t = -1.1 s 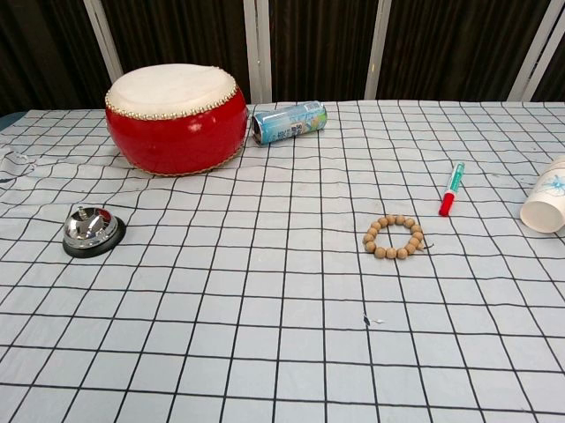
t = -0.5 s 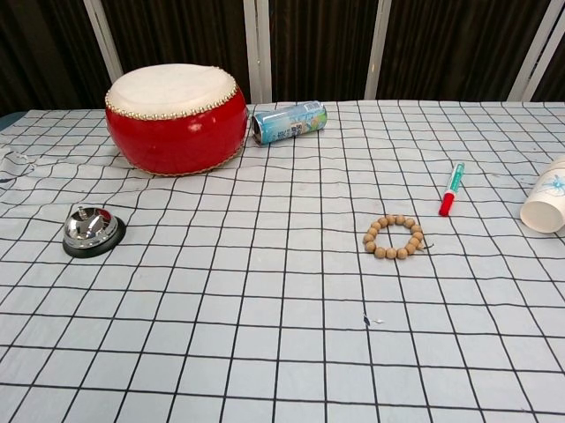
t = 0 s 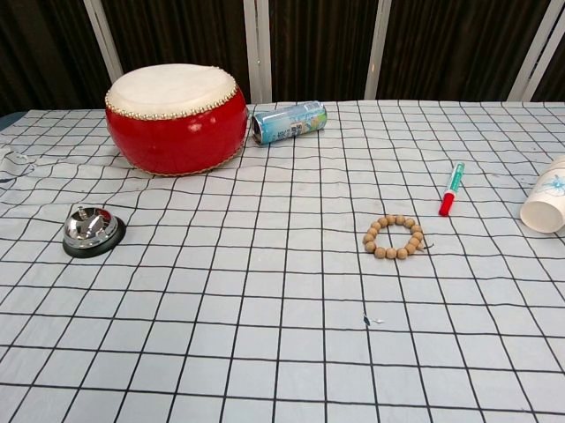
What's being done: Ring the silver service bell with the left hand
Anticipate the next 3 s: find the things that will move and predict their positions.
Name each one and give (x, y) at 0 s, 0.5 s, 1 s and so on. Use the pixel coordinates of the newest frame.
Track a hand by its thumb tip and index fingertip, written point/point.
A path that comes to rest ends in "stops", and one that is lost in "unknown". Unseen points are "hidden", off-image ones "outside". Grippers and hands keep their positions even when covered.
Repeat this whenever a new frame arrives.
left robot hand: outside (23, 197)/(83, 165) (73, 213)/(121, 186) (82, 222)/(127, 198) (82, 222)/(125, 201) (72, 216)/(118, 189) outside

